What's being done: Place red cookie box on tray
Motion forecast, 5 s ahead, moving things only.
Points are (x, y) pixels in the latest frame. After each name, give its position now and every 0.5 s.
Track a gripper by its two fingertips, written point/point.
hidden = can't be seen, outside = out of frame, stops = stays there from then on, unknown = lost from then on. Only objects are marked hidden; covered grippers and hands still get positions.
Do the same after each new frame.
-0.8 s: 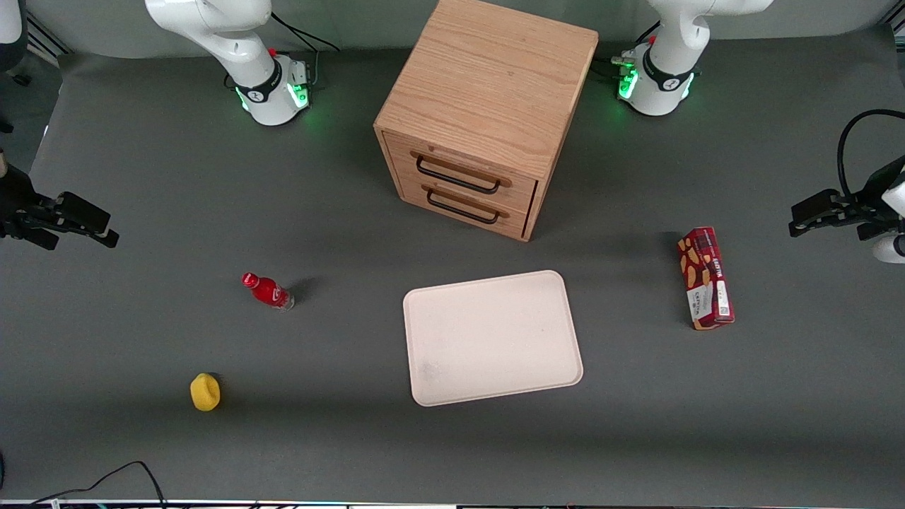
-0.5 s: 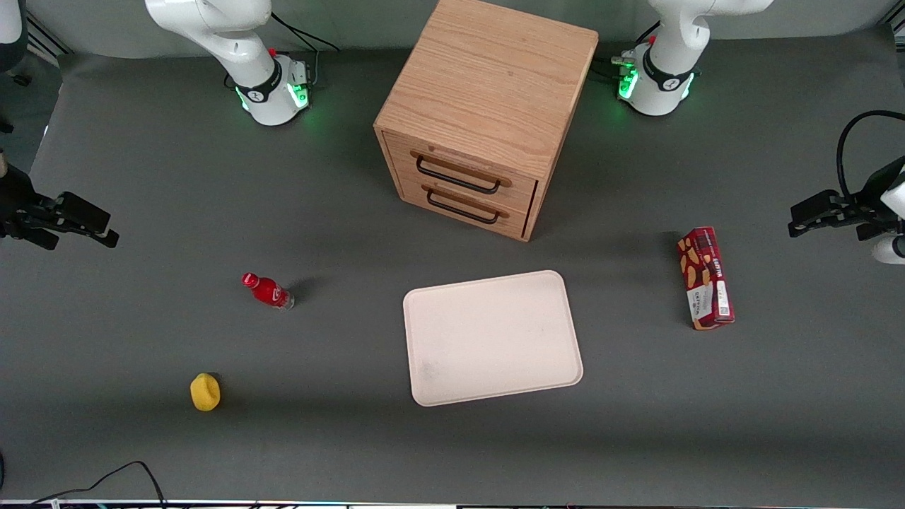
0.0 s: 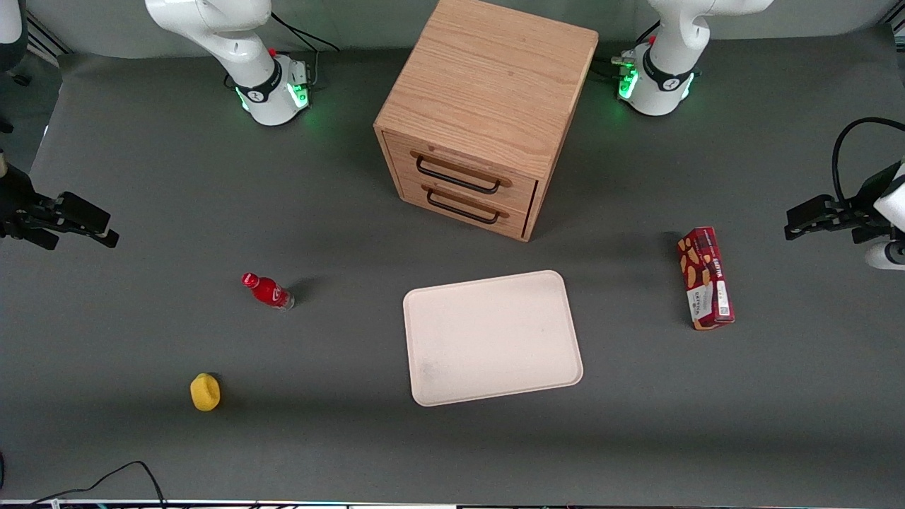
red cookie box: (706, 279) (706, 279) (706, 279) (706, 279) (706, 279) (703, 279) (677, 289) (652, 299) (621, 307) (578, 314) (551, 318)
gripper: (788, 235)/(851, 237) (786, 237)/(848, 240) (783, 239)/(844, 242) (775, 240)/(834, 242) (746, 266)/(794, 265) (719, 276)/(762, 275) (700, 286)/(721, 285) (701, 296)/(704, 296) (610, 316)/(613, 315) (558, 321)/(561, 321) (555, 327)/(558, 327)

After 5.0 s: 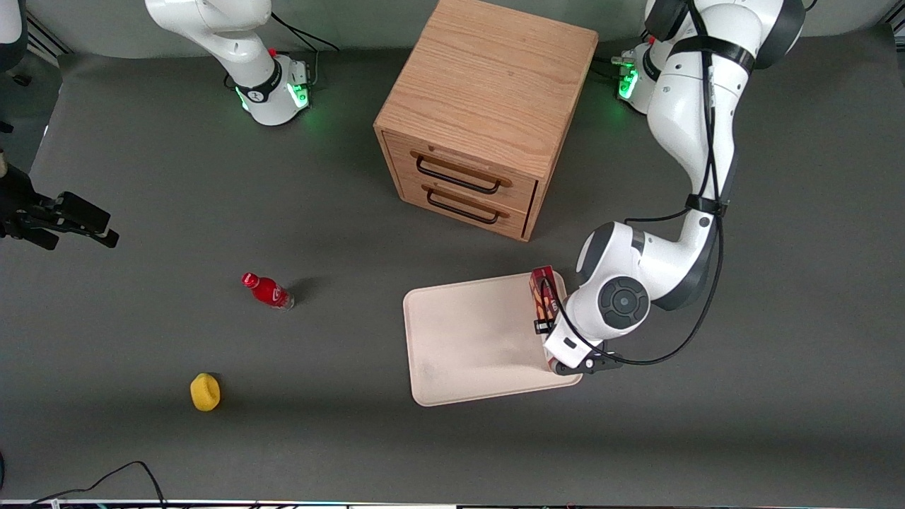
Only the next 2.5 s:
gripper: (555, 328)/(559, 327) (548, 333)/(583, 328) (621, 323)/(668, 314) (741, 286)/(797, 280) (802, 271)/(864, 265) (799, 270)/(861, 264)

